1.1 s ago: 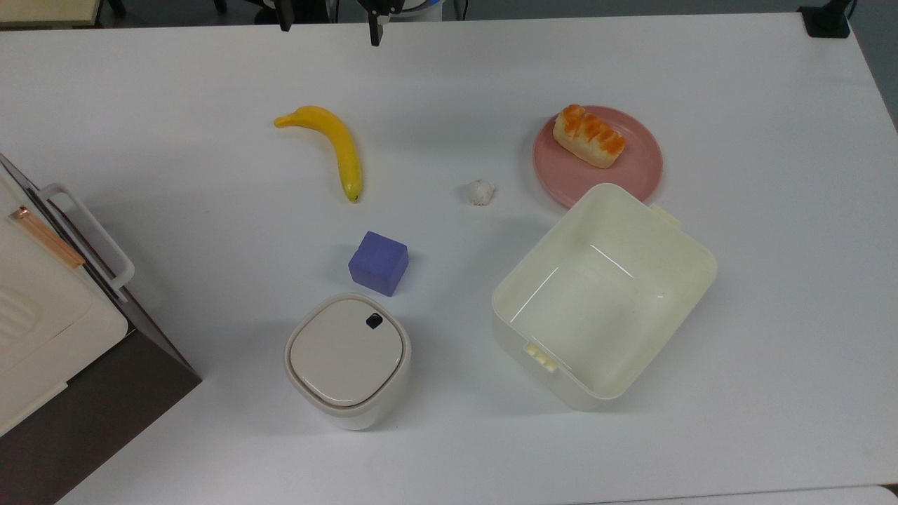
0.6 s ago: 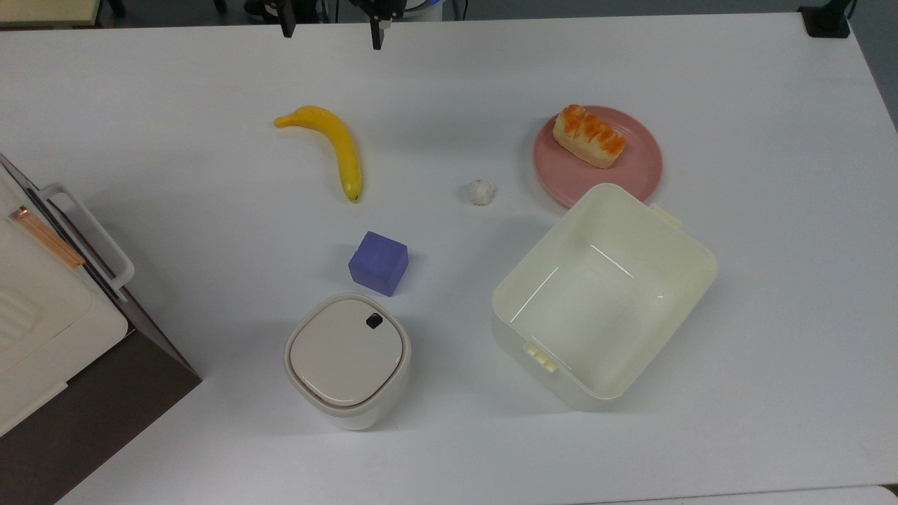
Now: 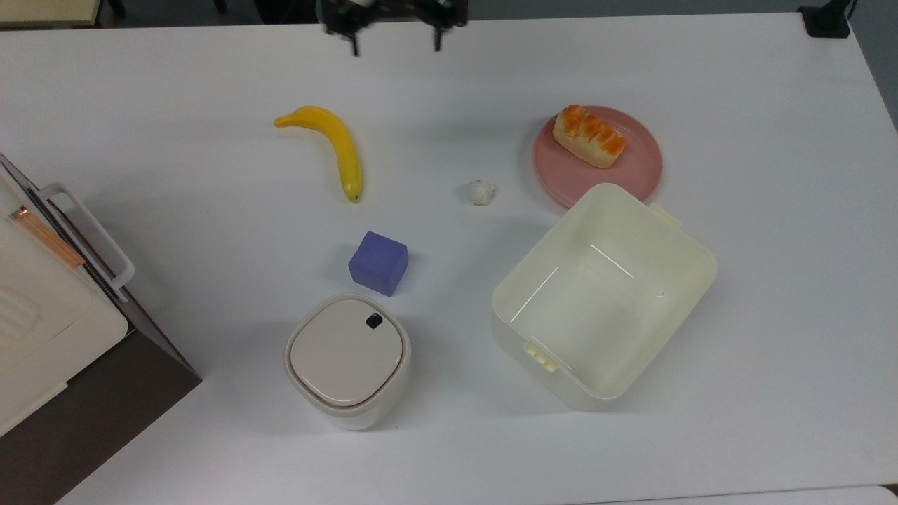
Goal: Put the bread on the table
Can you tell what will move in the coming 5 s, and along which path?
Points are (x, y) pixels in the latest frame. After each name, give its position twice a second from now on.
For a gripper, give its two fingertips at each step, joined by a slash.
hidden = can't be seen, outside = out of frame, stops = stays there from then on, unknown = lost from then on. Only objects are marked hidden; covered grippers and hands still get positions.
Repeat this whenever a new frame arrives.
toasted bread loaf: (589, 136) (589, 136) (589, 136) (589, 136) (589, 137) (582, 152) (549, 118) (439, 128) (430, 123) stops
gripper: (359, 50)/(432, 47) (475, 67)/(525, 59) (530, 115)/(580, 117) (561, 106)/(607, 104) (558, 115)/(603, 112) (579, 141)/(589, 140) (552, 106)/(554, 105) (441, 112)/(443, 111) (424, 108)/(436, 105) (374, 74)/(440, 79) (232, 35)/(313, 57)

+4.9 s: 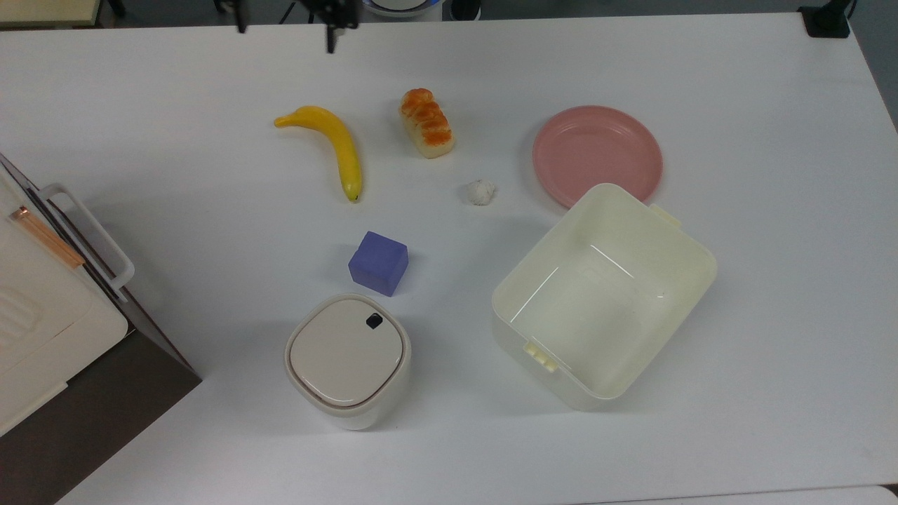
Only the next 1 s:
gripper: (250, 29)/(330, 48) (242, 50)/(319, 74) (272, 38)/(351, 59)

